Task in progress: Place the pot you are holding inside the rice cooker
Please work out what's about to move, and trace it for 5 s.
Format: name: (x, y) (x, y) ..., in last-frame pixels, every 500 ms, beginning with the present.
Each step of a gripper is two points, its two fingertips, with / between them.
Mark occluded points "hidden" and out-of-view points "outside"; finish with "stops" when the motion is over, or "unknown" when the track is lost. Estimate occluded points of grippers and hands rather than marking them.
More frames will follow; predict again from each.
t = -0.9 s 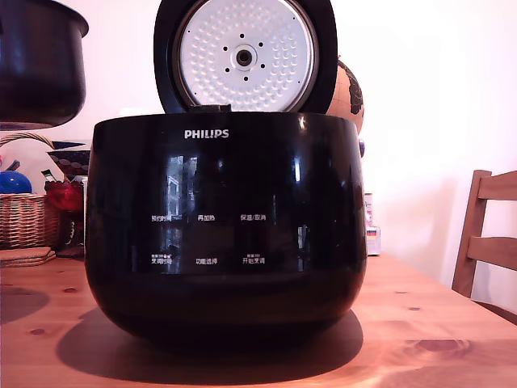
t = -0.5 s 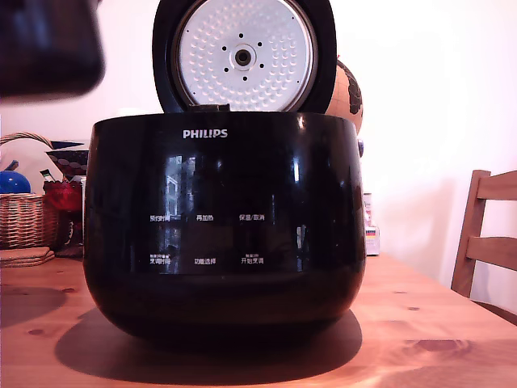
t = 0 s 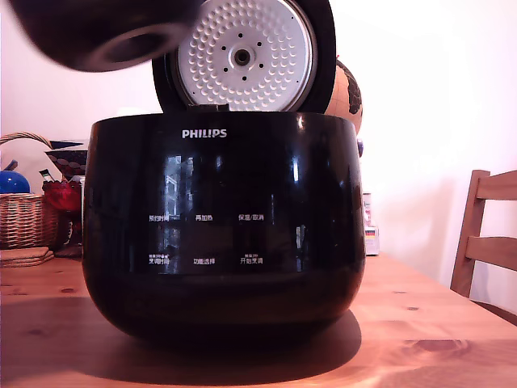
black inner pot: (101, 4) (162, 14) (188, 43) (208, 71) (216, 89) (222, 111) (226, 127) (225, 132) (226, 137) (227, 142) (228, 145)
black robot gripper: outside outside outside (217, 44)/(212, 39) (225, 65)/(219, 59) (234, 91)/(227, 85) (240, 109)/(232, 103) (241, 115)/(233, 109) (242, 121)/(234, 114) (243, 127)/(236, 120) (244, 131)/(236, 124)

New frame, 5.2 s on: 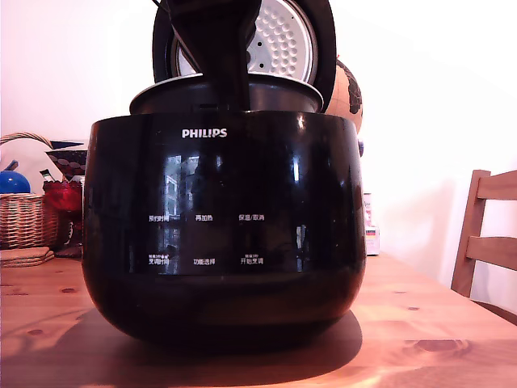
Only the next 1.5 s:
black inner pot: (227, 144) (227, 153) (227, 171) (227, 171)
black robot gripper: (243, 130)/(236, 123) (238, 141)/(231, 133) (233, 144)/(229, 132) (247, 71)/(240, 69)

